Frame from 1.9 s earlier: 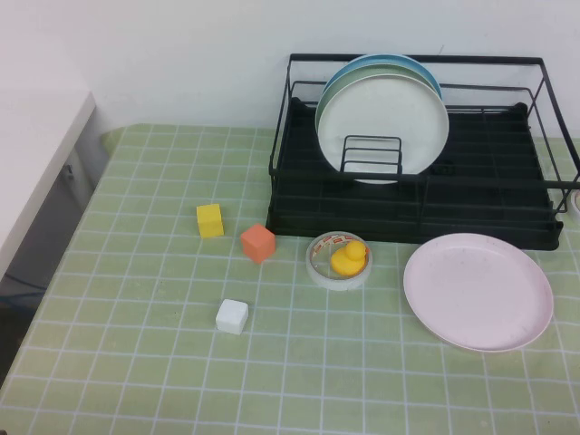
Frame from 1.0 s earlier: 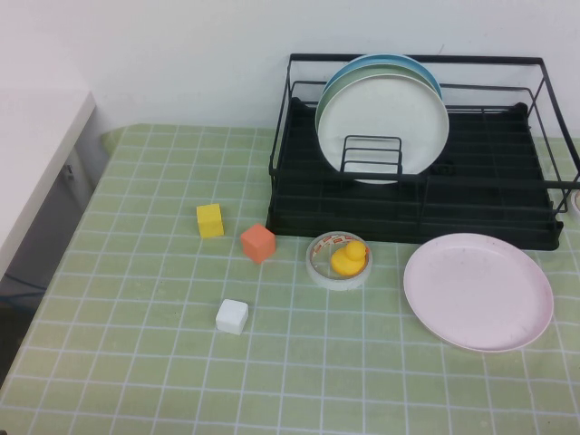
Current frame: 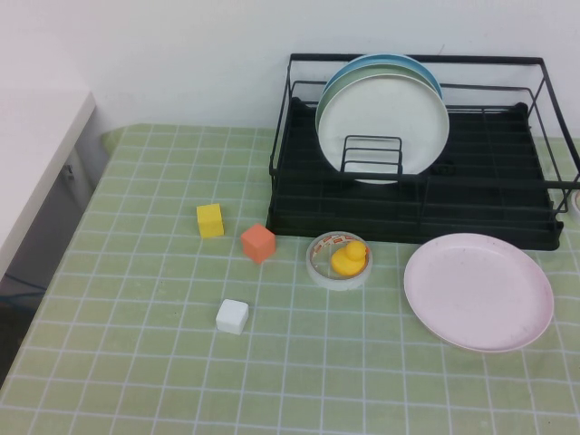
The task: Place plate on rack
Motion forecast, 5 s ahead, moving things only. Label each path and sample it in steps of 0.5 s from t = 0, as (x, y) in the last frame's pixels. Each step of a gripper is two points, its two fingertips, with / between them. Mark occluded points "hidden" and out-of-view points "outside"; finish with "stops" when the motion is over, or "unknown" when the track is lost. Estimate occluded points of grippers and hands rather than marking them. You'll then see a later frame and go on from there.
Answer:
pink plate: (478, 292) (478, 292) (478, 292) (478, 292) (478, 292) (476, 294) (463, 302) (438, 297) (349, 321) (271, 328) (241, 304)
robot's left gripper: outside outside outside (25, 335)/(25, 335) (54, 367)/(54, 367) (56, 366)/(56, 366) (56, 363)/(56, 363) (100, 356)/(100, 356) (163, 337)/(188, 311) (184, 347)/(205, 341) (188, 338)/(196, 341)
robot's right gripper: outside outside outside outside outside (546, 297)/(575, 306) (521, 307)/(537, 313) (514, 296)/(515, 296) (425, 282)/(425, 282) (366, 285)/(367, 284) (327, 251)/(330, 247)

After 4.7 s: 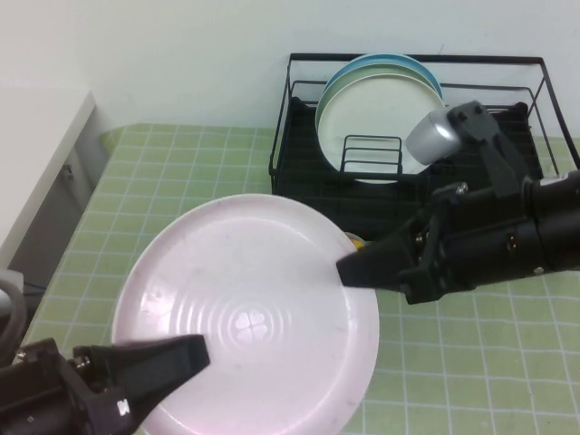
pink plate: (246, 324) (237, 291) (229, 258) (241, 192) (285, 76) (316, 77) (344, 108) (372, 139) (380, 144) stops
robot's left gripper: (195, 350)/(203, 350) (187, 335)/(195, 343) (161, 288)/(170, 301) (178, 133)/(187, 147) (258, 32)/(265, 42) (316, 69)/(321, 76) (337, 90)/(341, 98) (341, 84)/(354, 109) outside outside outside
robot's right gripper: (342, 268)/(343, 267) (307, 245)/(319, 222) (457, 96)/(461, 84) (566, 328)/(567, 327) outside outside outside outside outside outside outside

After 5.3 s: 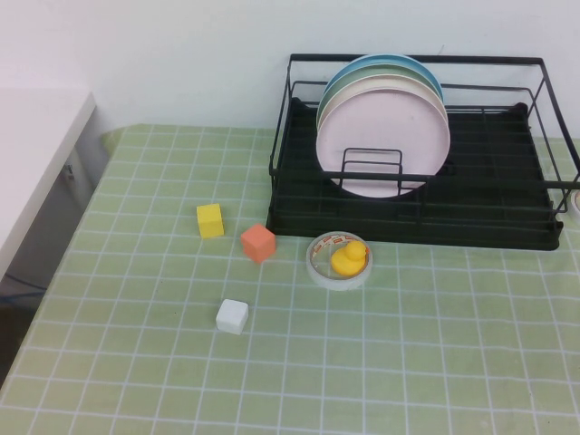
robot's left gripper: outside (76, 383)/(76, 384) (2, 364)/(3, 364) (132, 429)/(132, 429) outside outside outside outside stops

